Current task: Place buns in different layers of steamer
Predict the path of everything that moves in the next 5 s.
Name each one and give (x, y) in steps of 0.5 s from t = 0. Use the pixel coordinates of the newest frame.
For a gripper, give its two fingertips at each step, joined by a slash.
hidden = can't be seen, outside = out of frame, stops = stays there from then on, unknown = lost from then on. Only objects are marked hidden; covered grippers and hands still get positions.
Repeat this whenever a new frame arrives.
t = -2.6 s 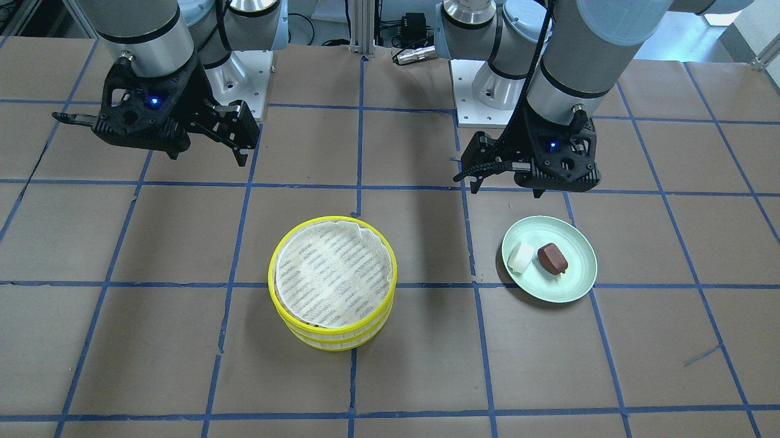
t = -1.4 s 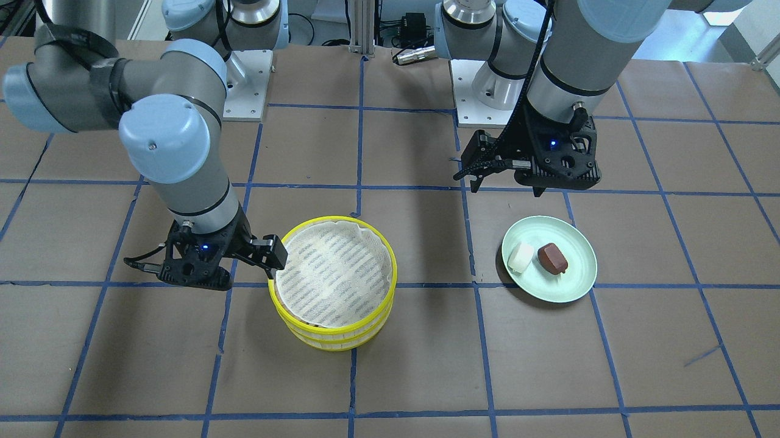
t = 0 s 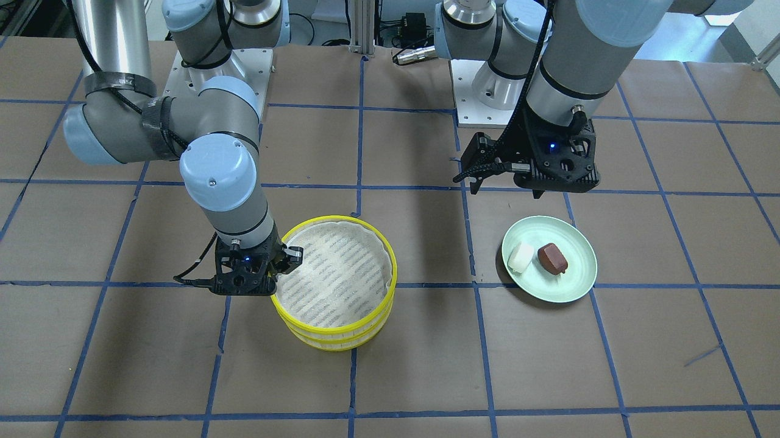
yellow-rimmed steamer layer with cloth liner: (333, 277) (283, 247) (233, 217) (183, 190) (130, 168) (120, 166) stops
robot's left gripper: (531, 194)/(475, 190) (531, 194)/(475, 190) (547, 207)/(492, 204) (554, 261)/(505, 254) (555, 276)/(513, 258) (545, 273)/(507, 252) (535, 268)/(499, 247) (537, 266)/(503, 247) (534, 257)/(522, 251) (540, 257)/(537, 256) (470, 255)/(467, 255)
robot's right gripper: (275, 276)/(267, 276) (261, 274)/(256, 274) (181, 231)/(175, 230) (112, 174)/(106, 174) (56, 157)/(50, 156) (46, 154)/(40, 153) stops

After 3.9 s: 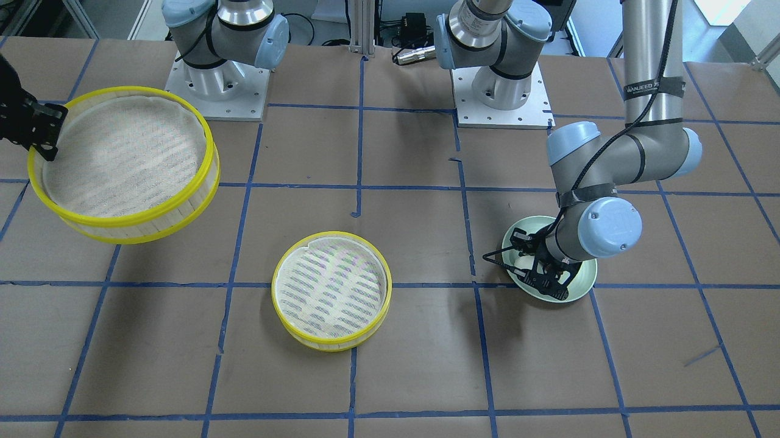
yellow-rimmed steamer layer with cloth liner: (124, 165) (124, 165) (123, 165) (121, 165) (121, 165) (120, 165) (120, 165) (129, 171) (178, 197) (227, 223) (278, 242)
white bun: (520, 257) (517, 260) (513, 263) hidden hidden hidden hidden (310, 280) hidden hidden hidden
robot's left gripper: (535, 258)/(520, 250) (541, 257)/(537, 257) (483, 255)/(479, 255) (361, 266)/(358, 267) (332, 269)/(317, 271) (346, 265)/(301, 270) (349, 261)/(303, 264) (398, 265)/(350, 267) (523, 257)/(478, 259) (582, 252)/(541, 252) (575, 253)/(538, 252)
robot's right gripper: (51, 153)/(44, 153) (50, 154)/(43, 153) (49, 154)/(43, 153) (48, 154)/(41, 153) (47, 154)/(40, 153) (46, 154)/(40, 153) (46, 154)/(40, 153) (47, 154)/(41, 153) (55, 155)/(48, 154) (132, 192)/(126, 191) (220, 235)/(215, 234)

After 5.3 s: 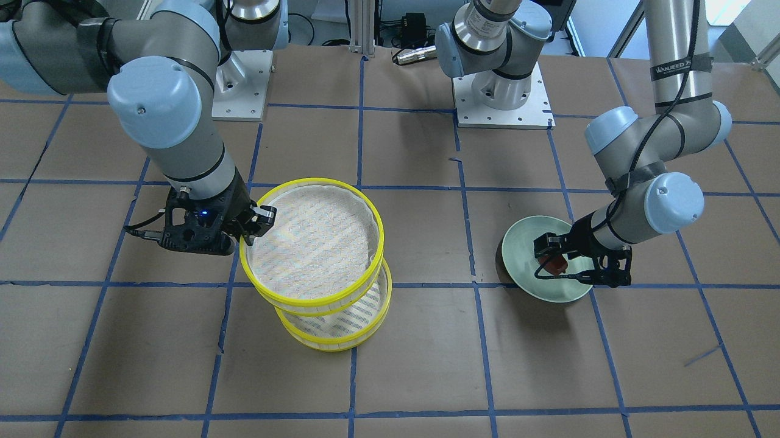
yellow-rimmed steamer layer with cloth liner: (312, 247) (314, 250) (321, 259) (328, 268) (334, 275) stops
brown bun: (555, 262) (561, 268) (538, 267) (511, 265) (490, 264) (490, 264) (490, 264) (491, 264) (488, 264) (457, 261) (426, 258)
robot's left gripper: (568, 254)/(536, 253) (560, 260)/(553, 259) (548, 258)/(543, 258) (496, 255)/(491, 255) (487, 252)/(482, 253) (487, 252)/(482, 252) (488, 252)/(483, 252) (488, 252)/(484, 253) (488, 252)/(484, 253) (486, 253)/(482, 253) (430, 253)/(426, 253)
robot's right gripper: (248, 239)/(243, 239) (252, 243)/(247, 242) (244, 251)/(239, 250) (265, 263)/(260, 262) (274, 263)/(269, 262) (273, 261)/(268, 260) (272, 265)/(268, 264) (272, 265)/(268, 264) (272, 266)/(265, 265) (274, 270)/(248, 265) (225, 227)/(173, 217)

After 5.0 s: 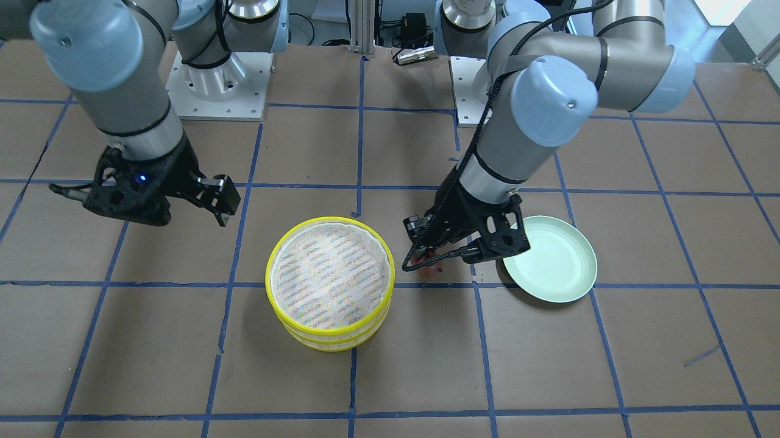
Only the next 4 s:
brown bun: (424, 258) (389, 262) (353, 266) (318, 270) (324, 275) stops
robot's left gripper: (423, 252)/(419, 253) (342, 267)/(338, 268) (343, 269)/(319, 273) (351, 259)/(313, 264) (382, 238)/(341, 244) (548, 176)/(495, 182) (592, 135)/(535, 136) (557, 145)/(500, 143) (548, 156)/(491, 153)
robot's right gripper: (222, 221)/(169, 211) (197, 167)/(137, 157) (187, 161)/(126, 151) (187, 160)/(125, 149) (188, 160)/(126, 149) (195, 162)/(134, 153) (196, 164)/(134, 156) (196, 172)/(133, 165) (203, 163)/(139, 156)

